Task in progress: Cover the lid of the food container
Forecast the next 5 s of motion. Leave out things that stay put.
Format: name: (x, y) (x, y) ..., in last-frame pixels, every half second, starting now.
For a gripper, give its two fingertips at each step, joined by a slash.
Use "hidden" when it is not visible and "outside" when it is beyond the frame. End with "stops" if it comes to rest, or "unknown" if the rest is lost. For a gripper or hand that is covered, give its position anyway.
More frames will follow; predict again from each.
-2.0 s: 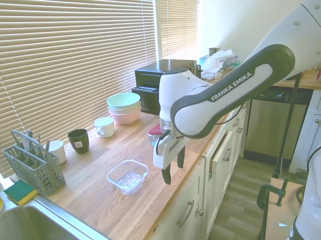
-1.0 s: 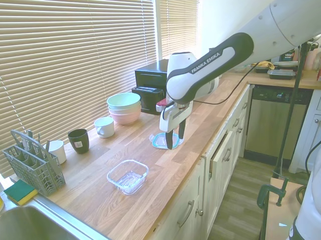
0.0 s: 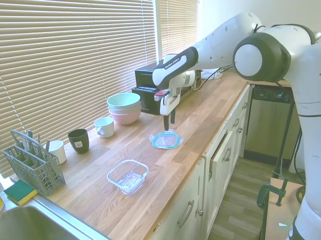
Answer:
clear lid with teal rim: (166, 140) (166, 140) (166, 140) (166, 140) (166, 141) (166, 142) (164, 145) (162, 146) (157, 142) (154, 142) (150, 145)
robot gripper: (167, 130)/(173, 124) (164, 136)/(170, 130) (164, 136)/(171, 130) (162, 137)/(169, 130) (163, 137)/(170, 130) (166, 137)/(170, 132) (168, 139)/(170, 136) (166, 139)/(167, 136) (158, 127)/(160, 125) (152, 128)/(154, 126) (147, 130)/(149, 128)

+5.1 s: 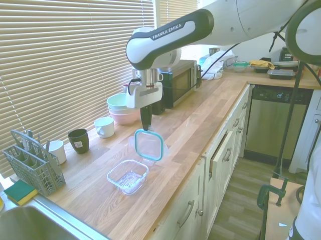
clear lid with teal rim: (149, 145) (145, 146) (143, 147) (141, 148) (138, 150) (130, 156) (129, 165) (128, 170) (128, 173) stops
robot gripper: (146, 130)/(148, 128) (142, 131)/(144, 129) (138, 134)/(140, 131) (135, 136)/(137, 134) (129, 140)/(132, 138) (117, 152)/(120, 150) (113, 167)/(116, 165) (112, 180)/(115, 177) (112, 186)/(115, 182) (111, 187)/(115, 183) (110, 188)/(114, 182)

